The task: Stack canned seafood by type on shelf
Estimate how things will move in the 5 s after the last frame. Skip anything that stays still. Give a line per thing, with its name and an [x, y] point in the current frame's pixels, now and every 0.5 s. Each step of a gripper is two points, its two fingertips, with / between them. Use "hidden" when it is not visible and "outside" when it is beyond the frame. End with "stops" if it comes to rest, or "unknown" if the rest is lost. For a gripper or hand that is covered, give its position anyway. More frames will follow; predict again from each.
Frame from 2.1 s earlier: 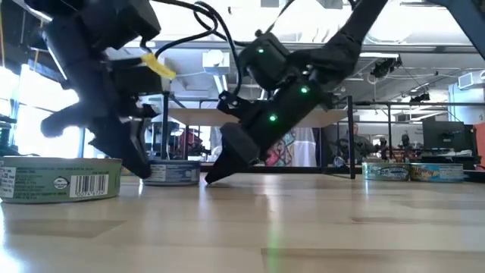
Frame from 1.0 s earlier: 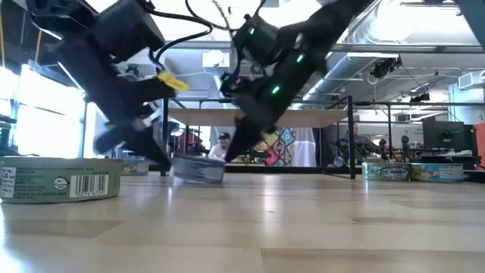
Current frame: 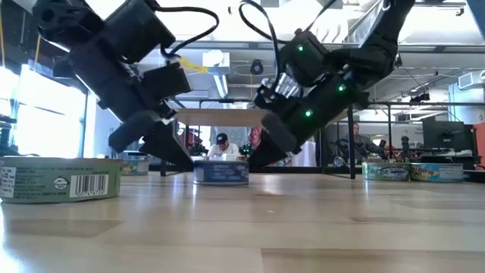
dark blue tuna can: [221, 173] [201, 173] [201, 173] [201, 173] [201, 173] [205, 174] [199, 168] [192, 132] [193, 120] [195, 156] [204, 168]
green can with barcode: [60, 180] [60, 180] [62, 180] [71, 180] [78, 180] stops
robot's left gripper: [191, 167]/[191, 167] [167, 143]/[167, 143] [206, 146]/[203, 152] [205, 166]/[202, 174] [192, 115]/[189, 119] [196, 167]/[192, 173] [190, 175]/[189, 175] [185, 114]/[185, 114] [193, 41]/[193, 41] [208, 52]/[208, 52] [188, 68]/[188, 68]
robot's right gripper: [244, 169]/[244, 169] [253, 166]/[253, 166] [245, 158]/[245, 158] [242, 154]/[243, 154] [241, 153]/[242, 153] [241, 152]/[241, 152] [240, 152]/[241, 152] [245, 137]/[246, 137] [263, 114]/[264, 114] [264, 118]/[265, 118] [257, 147]/[258, 144]

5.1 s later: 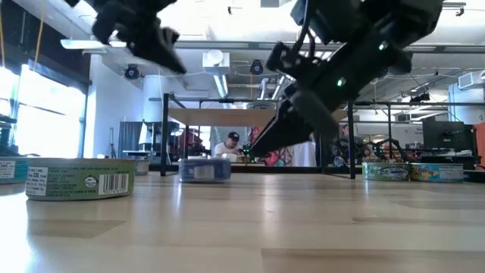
dark blue tuna can: [205, 170] [199, 172] [195, 172] [193, 172] [192, 172] [196, 168] [200, 162] [202, 166] [205, 169] [208, 168] [216, 150]
green can with barcode: [80, 179] [80, 179] [80, 179] [80, 179] [80, 179] [80, 179] [81, 179] [86, 178] [91, 178] [95, 177] [95, 177]
robot's left gripper: [184, 76]/[184, 76] [164, 157]/[164, 157] [173, 173]/[173, 173] [158, 150]/[158, 150] [179, 147]/[179, 147] [181, 139]/[178, 141] [189, 141]/[181, 150] [200, 158]/[195, 169] [201, 170]/[198, 175] [208, 150]/[208, 150] [213, 128]/[213, 128]
robot's right gripper: [252, 152]/[253, 147] [234, 177]/[236, 170] [225, 179]/[225, 176] [225, 169]/[225, 169] [214, 166]/[211, 157] [205, 159]/[205, 159] [196, 140]/[196, 140] [194, 138]/[194, 138] [259, 125]/[259, 125] [278, 134]/[277, 132] [250, 160]/[244, 138]

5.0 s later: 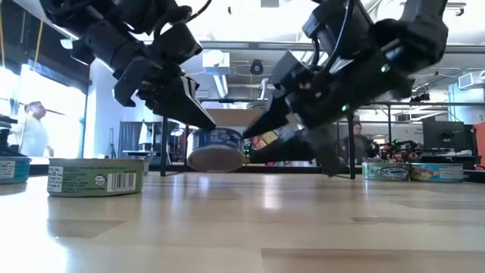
dark blue tuna can: [216, 150] [225, 152] [226, 151] [220, 151] [215, 153] [219, 115] [225, 66] [235, 42] [252, 107] [249, 108] [227, 89]
robot's left gripper: [213, 128]/[213, 128] [215, 123]/[215, 123] [217, 106]/[214, 108] [220, 132]/[213, 144] [210, 149]/[208, 154] [224, 68]/[221, 66] [223, 13]/[218, 9] [227, 62]/[223, 61] [250, 80]/[250, 86] [258, 90]/[254, 93] [248, 83]/[245, 87]
robot's right gripper: [250, 160]/[244, 138] [229, 157]/[229, 143] [241, 154]/[240, 148] [232, 148]/[233, 145] [247, 137]/[248, 135] [260, 112]/[261, 114] [228, 22]/[233, 27] [248, 52]/[250, 51] [263, 120]/[265, 119] [258, 115]/[259, 115] [265, 114]/[267, 115]

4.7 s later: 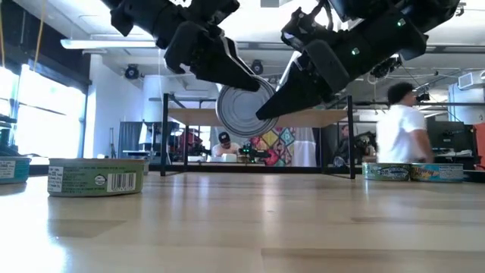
dark blue tuna can: [247, 106] [214, 77] [209, 90] [207, 100] [206, 105] [206, 106] [206, 108] [203, 109] stops
robot's left gripper: [259, 87]/[256, 89] [225, 57]/[223, 63] [216, 71]/[214, 77] [216, 86]/[214, 97] [210, 82]/[212, 86] [206, 104]/[206, 105] [201, 102]/[201, 102] [199, 109]/[199, 109] [197, 90]/[197, 90] [205, 63]/[205, 63] [184, 71]/[184, 71]
robot's right gripper: [258, 115]/[260, 116] [275, 110]/[278, 110] [272, 107]/[277, 107] [273, 107]/[277, 107] [272, 107]/[276, 107] [270, 109]/[275, 109] [270, 108]/[276, 109] [273, 84]/[279, 87] [288, 55]/[294, 61] [305, 69]/[309, 72] [303, 102]/[306, 103]

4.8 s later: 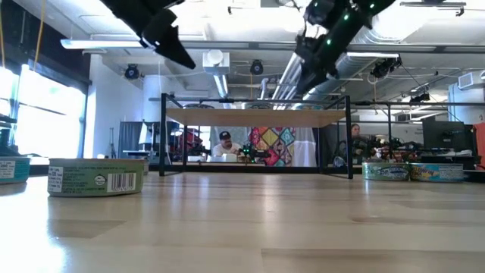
robot's left gripper: [193, 68]/[193, 68] [181, 68]/[181, 68] [181, 68]/[181, 68] [181, 68]/[181, 68] [181, 68]/[181, 68] [182, 68]/[182, 68] [181, 65]/[181, 65] [165, 82]/[165, 82] [189, 82]/[189, 82] [222, 93]/[222, 93] [233, 70]/[233, 70]
robot's right gripper: [298, 94]/[301, 95] [315, 96]/[317, 97] [307, 112]/[309, 112] [298, 91]/[301, 92] [259, 106]/[262, 107] [259, 111]/[262, 112] [255, 78]/[258, 79] [259, 76]/[259, 76] [284, 79]/[284, 79] [288, 85]/[288, 86] [281, 86]/[281, 86]

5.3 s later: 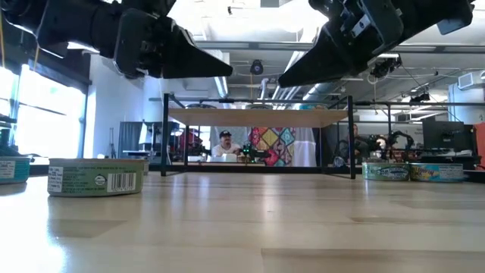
teal can with yellow lettering: [5, 170] [5, 170] [5, 170] [5, 170] hidden hidden [160, 172] [172, 171] [199, 152] [221, 131] [226, 130]
robot's left gripper: [231, 73]/[231, 73] [227, 84]/[227, 84] [224, 95]/[224, 95] [90, 117]/[90, 117] [17, 162]/[17, 162] [147, 108]/[147, 108] [130, 152]/[117, 158] [140, 169]/[135, 172] [204, 125]/[204, 125] [219, 106]/[219, 106] [221, 103]/[221, 103]
robot's right gripper: [279, 84]/[279, 84] [276, 86]/[276, 86] [329, 99]/[324, 101] [329, 115]/[326, 117] [328, 124]/[325, 125] [317, 113]/[315, 115] [314, 109]/[312, 112] [310, 105]/[308, 108] [280, 99]/[274, 93] [255, 109]/[247, 95] [223, 128]/[221, 113]

